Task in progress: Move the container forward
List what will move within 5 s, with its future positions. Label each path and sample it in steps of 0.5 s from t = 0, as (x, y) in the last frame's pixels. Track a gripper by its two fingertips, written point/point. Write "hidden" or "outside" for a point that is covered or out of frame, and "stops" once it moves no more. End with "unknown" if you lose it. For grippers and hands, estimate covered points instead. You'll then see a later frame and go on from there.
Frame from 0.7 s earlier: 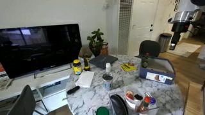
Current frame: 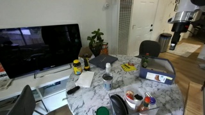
clear plastic container with white label: (134, 99) (134, 99) (134, 99) (134, 99) (134, 99) (134, 99) (134, 99) (135, 98) (136, 95) (137, 72) (131, 61)
gripper: (172, 50)/(171, 51) (161, 49)/(161, 50) (146, 53)/(149, 58) (140, 56)/(141, 61) (136, 72)/(133, 78) (133, 79)/(131, 85) (138, 86)/(137, 92) (139, 92)/(139, 93) (142, 86)/(142, 86) (145, 65)/(145, 65) (142, 61)/(141, 62)

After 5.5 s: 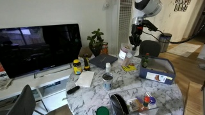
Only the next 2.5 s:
clear plastic container with white label: (126, 55) (124, 56) (119, 58) (112, 59) (106, 62) (104, 66)
gripper: (135, 52)/(134, 52) (132, 55)/(131, 54) (127, 54)/(127, 54) (119, 56)/(119, 56) (112, 59)/(111, 58) (109, 64)/(109, 64)

